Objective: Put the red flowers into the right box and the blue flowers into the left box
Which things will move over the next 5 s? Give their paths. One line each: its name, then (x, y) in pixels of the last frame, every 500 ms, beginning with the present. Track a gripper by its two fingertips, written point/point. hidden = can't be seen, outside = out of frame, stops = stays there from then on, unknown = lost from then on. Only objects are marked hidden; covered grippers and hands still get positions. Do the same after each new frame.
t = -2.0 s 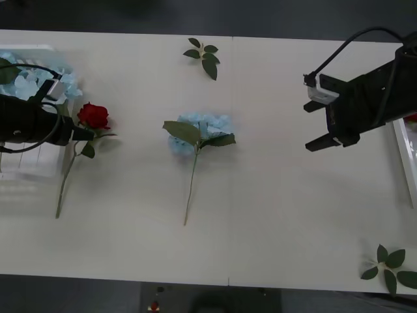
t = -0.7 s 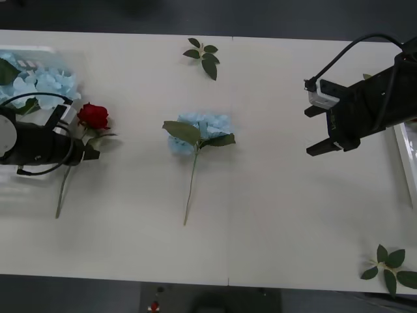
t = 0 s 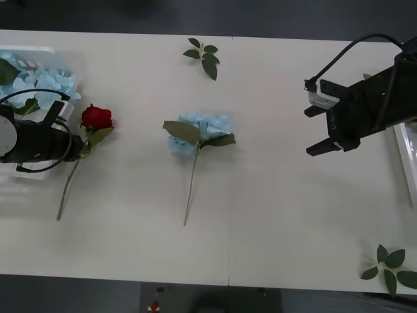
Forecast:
red rose: (87, 147) (87, 147) (85, 147) (86, 148) (89, 150) (66, 128) (33, 83) (33, 47) (78, 47) (119, 47) (161, 58)
robot's left gripper: (82, 145)/(82, 145) (82, 145)/(82, 145) (96, 160)/(74, 152) (100, 157)/(84, 151) (93, 156)/(92, 155) (75, 138)/(74, 138) (25, 95)/(25, 95) (34, 59)/(34, 59) (82, 47)/(82, 47) (127, 55)/(127, 55) (171, 75)/(171, 75)
robot's right gripper: (308, 149)/(306, 116) (308, 149)/(306, 116) (308, 149)/(306, 116) (308, 149)/(306, 116) (308, 149)/(306, 116) (308, 149)/(306, 116) (308, 152)/(306, 119) (311, 111)/(308, 82) (271, 92)/(279, 81) (209, 104)/(225, 103) (179, 107)/(199, 106)

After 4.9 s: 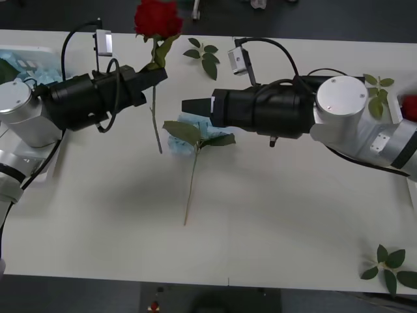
red rose: (157, 57) (175, 63) (180, 67) (180, 67) (181, 68) (201, 65) (272, 45) hidden hidden hidden hidden
robot's left gripper: (165, 71)/(165, 71) (183, 76)/(182, 76) (188, 79)/(188, 79) (188, 79)/(188, 79) (188, 79)/(188, 79) (192, 77)/(184, 76) (195, 75)/(182, 74) (156, 53)/(152, 55) (70, 75)/(69, 79) (35, 116)/(23, 120) (50, 126)/(28, 133)
robot's right gripper: (183, 104)/(203, 103) (176, 119)/(196, 116) (169, 124)/(190, 119) (157, 125)/(176, 122) (169, 123)/(170, 123) (170, 121)/(170, 121) (239, 102)/(240, 102) (406, 69)/(406, 69) outside outside outside

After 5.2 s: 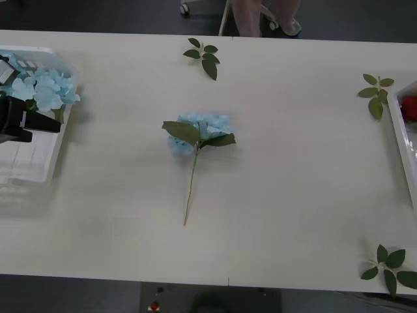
blue hydrangea: (198, 149) (198, 149) (198, 149) (198, 149) (198, 149) (199, 149) (203, 149) (201, 148) (199, 147) (194, 140) (155, 99)
robot's left gripper: (57, 128)/(33, 137) (93, 125)/(66, 138) (137, 144)/(109, 152) (178, 166)/(147, 167) (203, 175)/(172, 172) (200, 183)/(170, 179) (214, 172)/(184, 167) (210, 169)/(187, 165) (201, 170)/(201, 170) (198, 170)/(198, 170) (160, 128)/(160, 128)
robot's right gripper: outside outside outside (364, 100)/(377, 82) (305, 120)/(307, 88) (334, 133)/(331, 101) (331, 132)/(332, 102) stops

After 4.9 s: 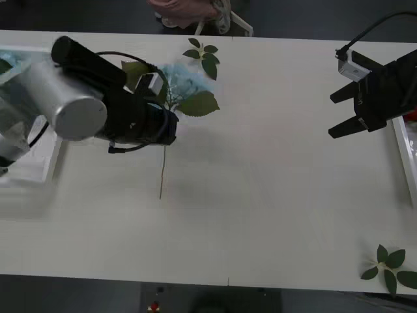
blue hydrangea: (170, 108) (94, 65) (10, 29) (1, 34) (1, 62) (1, 82) (3, 95) stops
robot's left gripper: (172, 137)/(172, 137) (98, 98)/(97, 98) outside outside outside outside outside outside outside outside (87, 110)/(84, 115)

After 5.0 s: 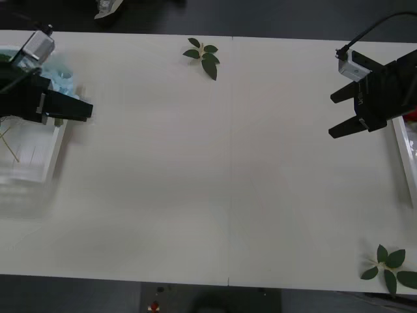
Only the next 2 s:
robot's left gripper: (87, 110)/(84, 115) (125, 147)/(128, 147) (134, 159)/(135, 133) (139, 163)/(143, 121) (146, 170)/(148, 130)

